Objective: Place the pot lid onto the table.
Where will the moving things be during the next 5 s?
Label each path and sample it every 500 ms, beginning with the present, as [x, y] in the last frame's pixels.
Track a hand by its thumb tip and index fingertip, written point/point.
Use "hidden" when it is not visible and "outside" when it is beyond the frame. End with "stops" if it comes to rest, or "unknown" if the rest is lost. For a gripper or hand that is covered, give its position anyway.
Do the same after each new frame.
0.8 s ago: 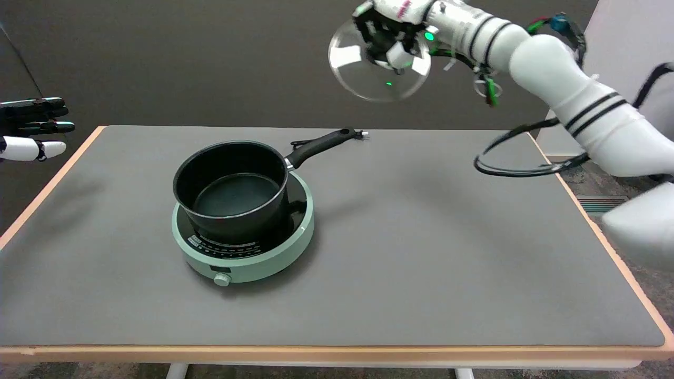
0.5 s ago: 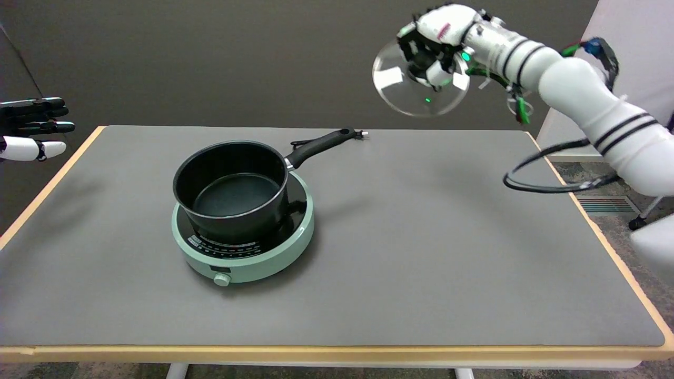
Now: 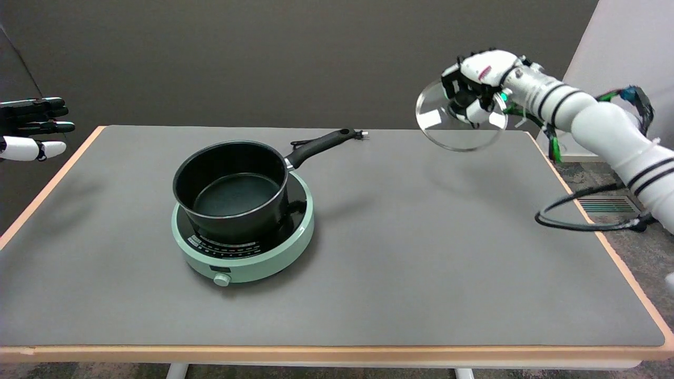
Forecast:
glass pot lid with black knob: [461, 115] [468, 147] [451, 165] [439, 175] [441, 178] [443, 181] stops
right robot hand: [464, 119]/[453, 107] [471, 148]/[460, 139] [455, 165]/[444, 157] [443, 174]/[433, 166] [444, 177]/[434, 169] [444, 179]/[434, 171] [444, 182]/[435, 174] [445, 183]/[435, 174] [445, 183]/[435, 175] [445, 182]/[422, 159] [440, 169]/[418, 132]

